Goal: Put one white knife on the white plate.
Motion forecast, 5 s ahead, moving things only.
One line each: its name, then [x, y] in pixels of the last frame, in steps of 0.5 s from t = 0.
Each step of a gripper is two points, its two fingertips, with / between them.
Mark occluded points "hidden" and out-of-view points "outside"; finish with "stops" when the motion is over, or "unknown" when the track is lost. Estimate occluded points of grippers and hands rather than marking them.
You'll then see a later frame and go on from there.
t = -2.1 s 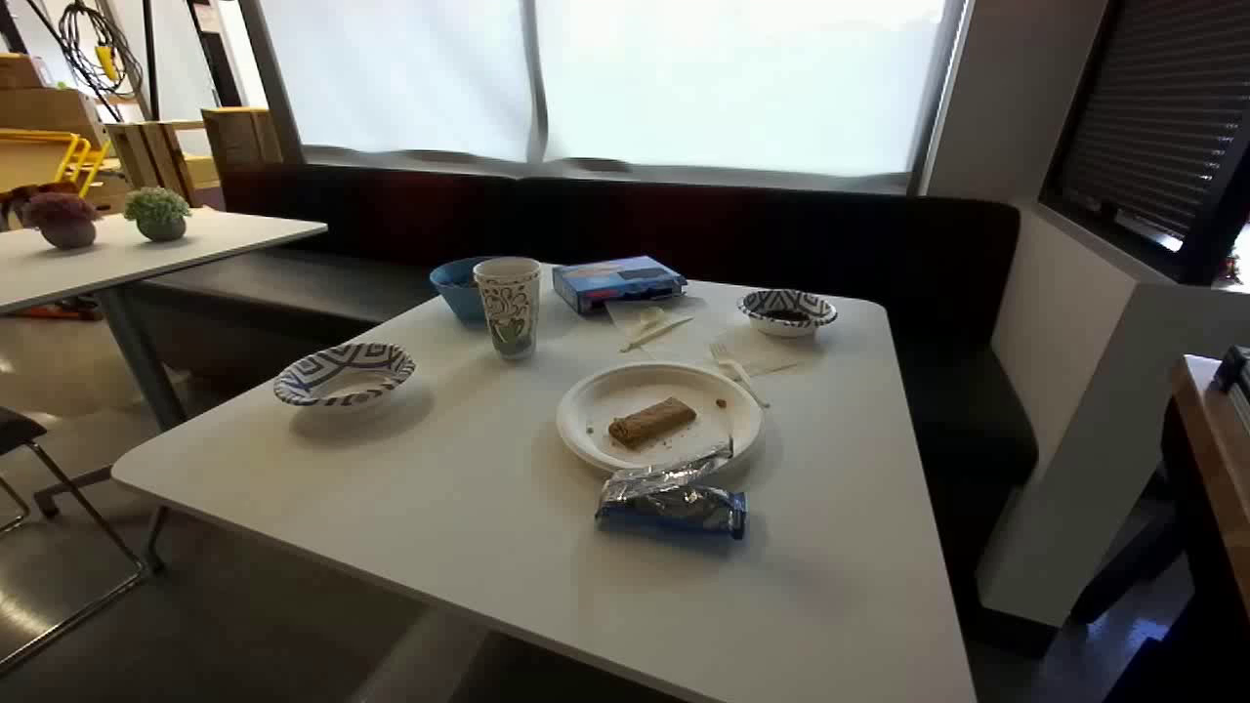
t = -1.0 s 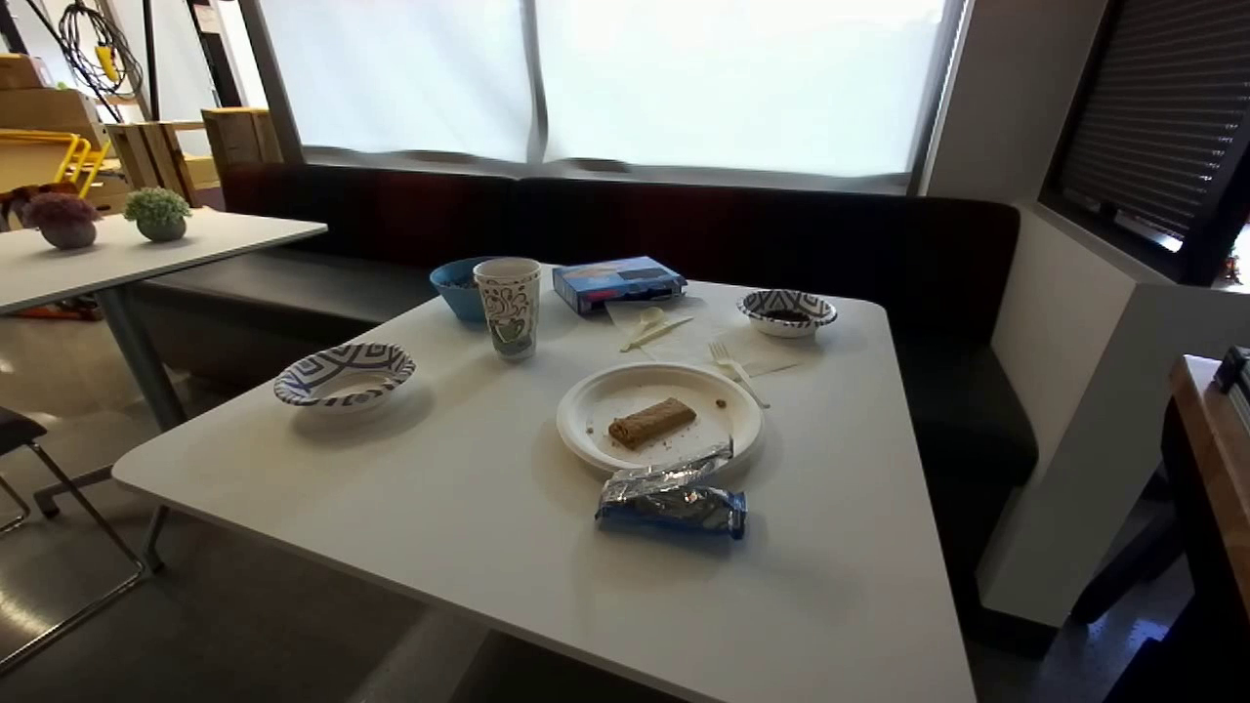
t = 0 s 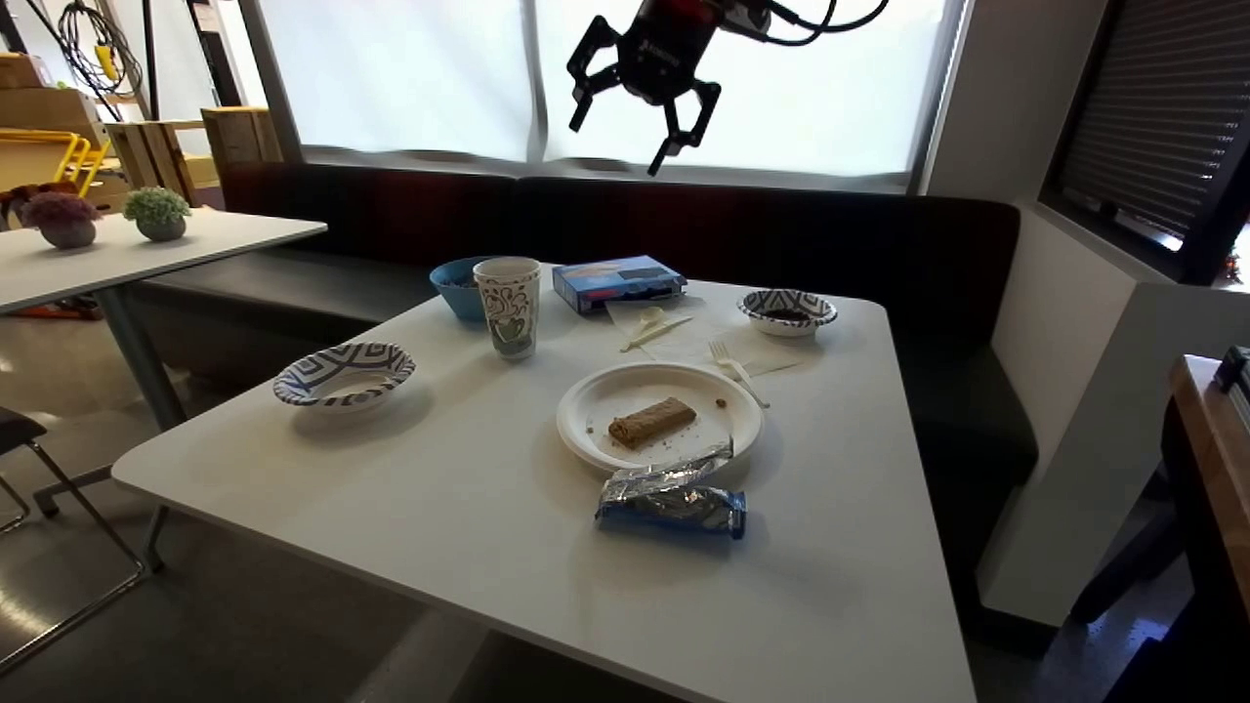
gripper: [650, 177]/[579, 137] [665, 236]/[608, 207] [661, 239]/[605, 210] [657, 290]/[608, 264] [647, 320]/[616, 302] [656, 330]/[634, 319] [664, 334]/[644, 326] [663, 334]/[647, 328] stops

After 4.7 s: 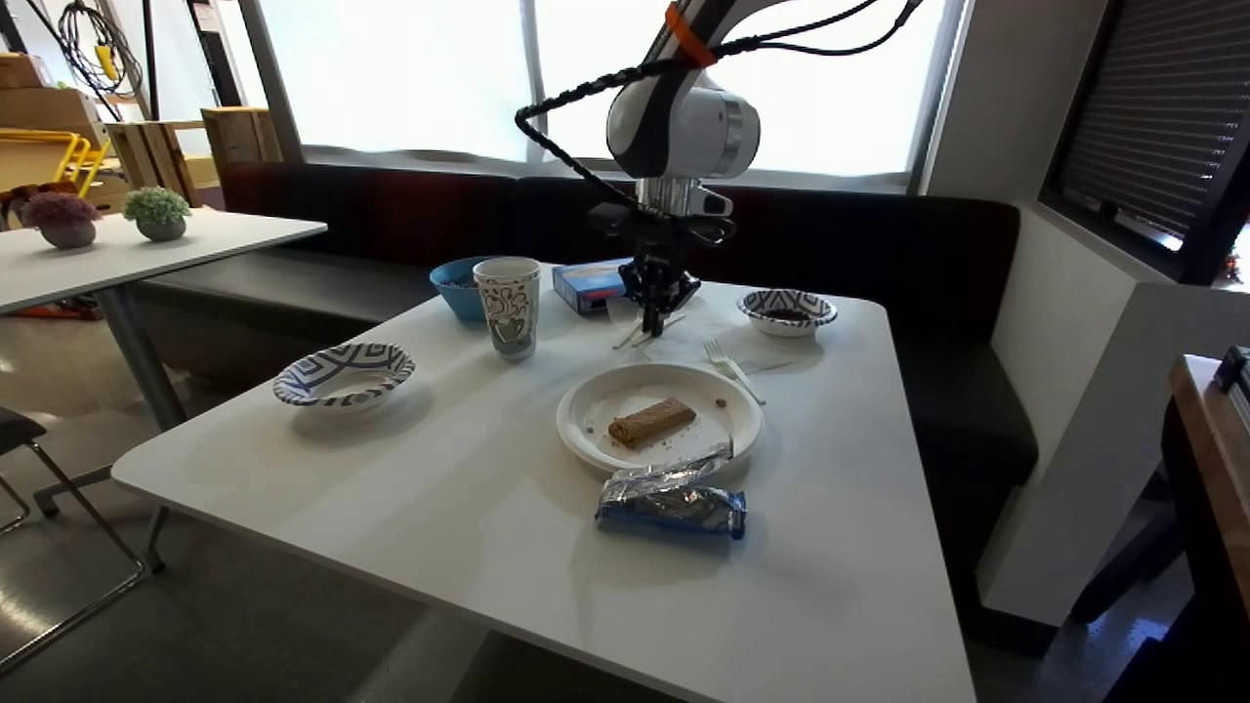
white plastic knife: [660, 330] [689, 314] [717, 298] [748, 293] [770, 302] [746, 299] [713, 309] [706, 336] [703, 354] [700, 373] [702, 373]
gripper: [656, 335]/[650, 333] [677, 332]/[670, 330] [727, 307]/[719, 307] [749, 296]/[741, 298] [782, 310]/[774, 313] [759, 299]/[751, 303] [725, 321]/[719, 328] [721, 346]/[718, 354] [719, 371]/[716, 379] [718, 382]/[715, 390] [711, 369]/[709, 377]

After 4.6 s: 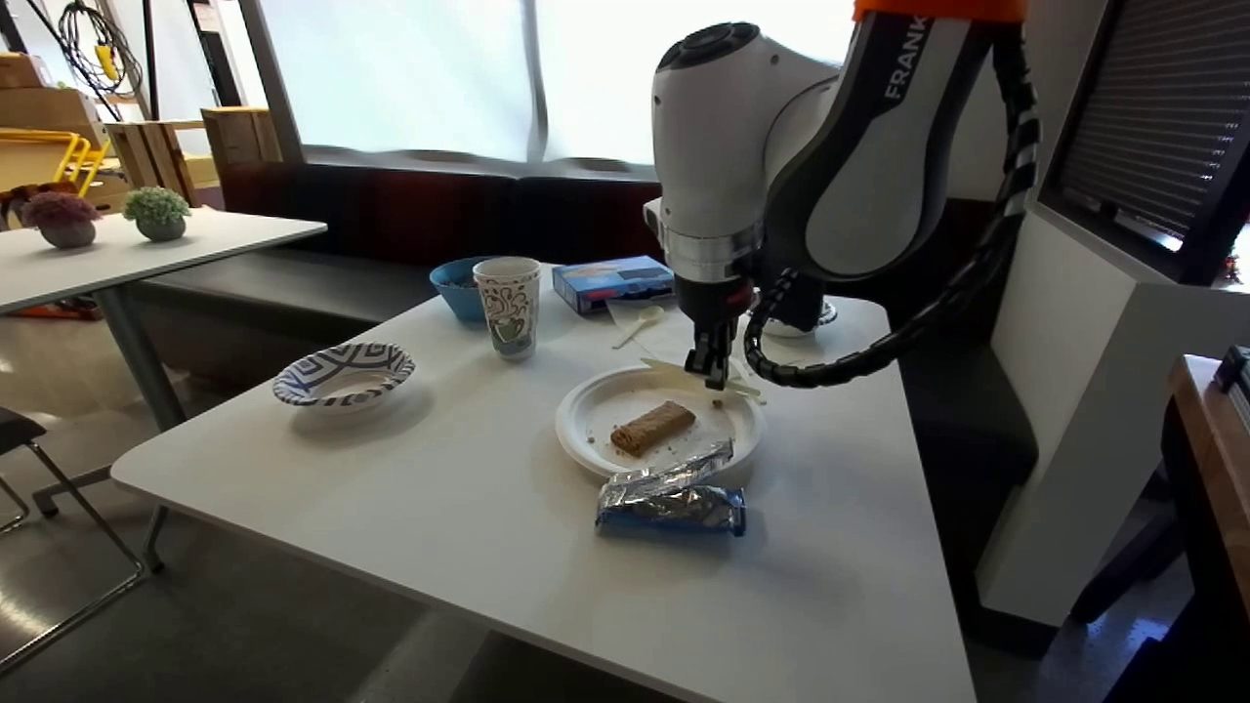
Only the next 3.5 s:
gripper: [715, 379]/[713, 387] [716, 370]/[713, 378] [725, 367]/[723, 376] [717, 376]/[715, 384] [719, 386]/[717, 394] [716, 382]/[713, 395] [711, 359]/[701, 402] [715, 326]/[712, 367]

